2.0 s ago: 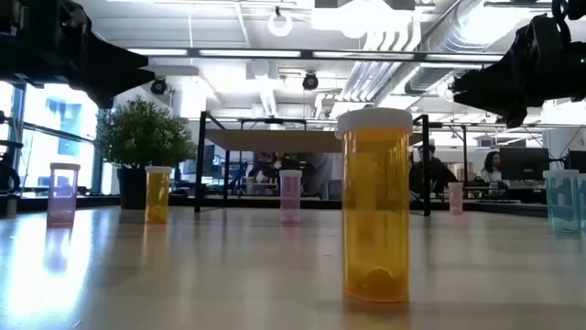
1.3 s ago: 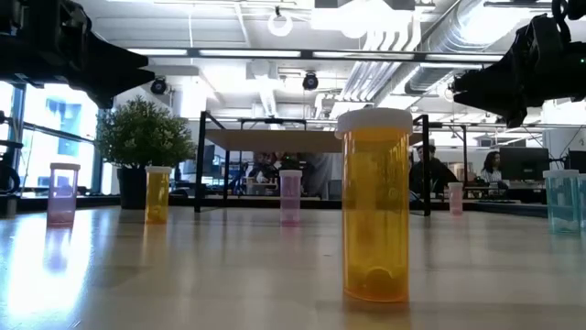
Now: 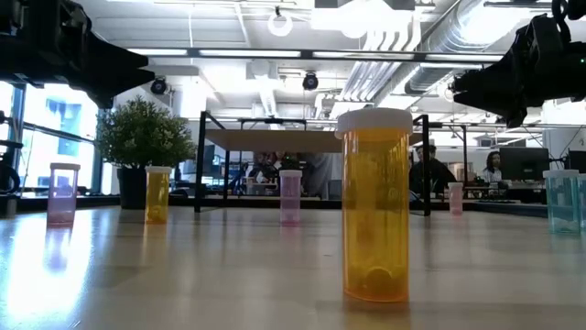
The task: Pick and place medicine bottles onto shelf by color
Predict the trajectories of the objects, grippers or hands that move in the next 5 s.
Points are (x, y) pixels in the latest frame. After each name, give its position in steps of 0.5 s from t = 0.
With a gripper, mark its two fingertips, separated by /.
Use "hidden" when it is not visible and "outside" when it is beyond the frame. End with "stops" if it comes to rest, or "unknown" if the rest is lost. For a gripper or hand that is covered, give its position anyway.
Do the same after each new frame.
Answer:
robot's left gripper: (156, 76)/(150, 63) (156, 76)/(150, 64) (156, 76)/(150, 64) (156, 76)/(150, 64) (156, 74)/(151, 62) (156, 74)/(151, 61) (154, 60)/(146, 43) (162, 38)/(154, 19) (151, 57)/(139, 38) (103, 87)/(80, 65) (94, 115)/(77, 98)

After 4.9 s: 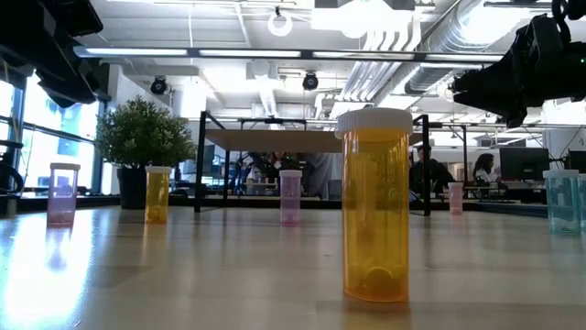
purple pill bottle: (62, 195) (62, 195) (62, 195) (64, 194) (67, 190) (71, 187) (111, 147) (174, 84) (238, 20) (245, 53) (252, 85)
robot's left gripper: (94, 105)/(75, 85) (93, 139)/(73, 129) (86, 156)/(65, 151) (81, 174)/(59, 173) (82, 183)/(65, 185) (84, 181)/(73, 181) (124, 129)/(115, 125) (216, 30)/(214, 24) (237, 15)/(240, 14) (253, 57)/(256, 57) (256, 85)/(259, 84)

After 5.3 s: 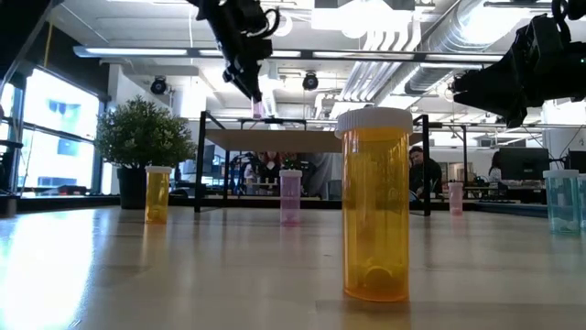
purple pill bottle: (256, 105) (253, 121) (251, 127) stops
robot's left gripper: (254, 101)/(257, 100) (251, 120)/(254, 119) (250, 122)/(252, 121) (250, 124)/(253, 123) (249, 124)/(252, 123) (248, 125)/(251, 124) (247, 125)/(250, 124) (246, 125)/(250, 123) (254, 109)/(258, 106) (272, 71)/(274, 65) (287, 47)/(286, 34)

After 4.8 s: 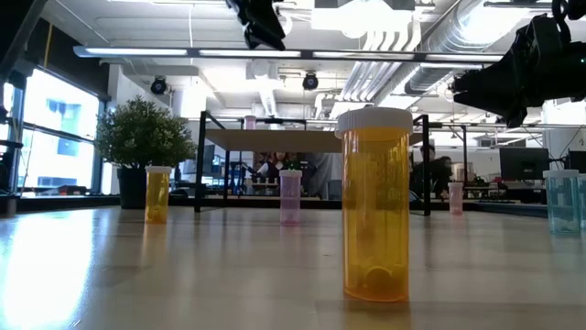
robot's left gripper: (282, 47)/(282, 37) (293, 41)/(290, 25) (282, 25)/(278, 5) (266, 42)/(260, 20) (259, 64)/(256, 46) (257, 43)/(252, 21) stops
robot's right gripper: (454, 87)/(453, 98) (454, 87)/(453, 98) (454, 86)/(453, 98) (462, 58)/(456, 76) (483, 57)/(478, 79) (524, 51)/(521, 79) (557, 77)/(561, 93) outside outside (562, 145)/(574, 153) (555, 168)/(566, 171)

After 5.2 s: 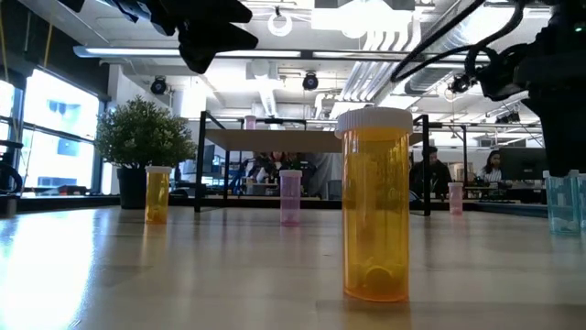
teal pill bottle: (562, 202) (562, 202) (555, 194) (501, 155) (413, 102) (390, 82) (381, 99) hidden hidden hidden hidden
robot's left gripper: (258, 44)/(253, 22) (258, 44)/(253, 22) (258, 44)/(253, 22) (260, 41)/(255, 22) (258, 32)/(256, 14) (257, 48)/(257, 34) stops
robot's right gripper: (558, 178)/(569, 179) (557, 190)/(564, 189) (563, 191)/(568, 190) (488, 135)/(493, 139) (393, 88)/(398, 92) (382, 68)/(387, 70) (385, 92)/(389, 93) (376, 116)/(379, 117) (369, 118)/(371, 118) (372, 124)/(374, 124) (371, 124)/(373, 124)

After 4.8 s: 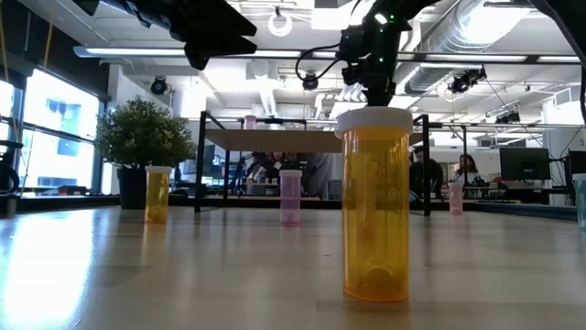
robot's left gripper: (257, 49)/(257, 35) (257, 49)/(257, 35) (257, 49)/(257, 35) (257, 49)/(257, 35) (256, 50)/(256, 36) (239, 43)/(235, 26) (189, 47)/(181, 26) (156, 77)/(143, 66) (162, 106)/(161, 101) (152, 125)/(161, 118) (142, 146)/(150, 146)
robot's right gripper: (371, 124)/(373, 124) (371, 124)/(373, 124) (369, 124)/(371, 124) (367, 124)/(370, 123) (362, 112)/(366, 112) (364, 67)/(368, 71) (372, 21)/(376, 32) (377, 25)/(380, 37) (389, 58)/(392, 66) (382, 55)/(386, 62) (381, 54)/(385, 60)

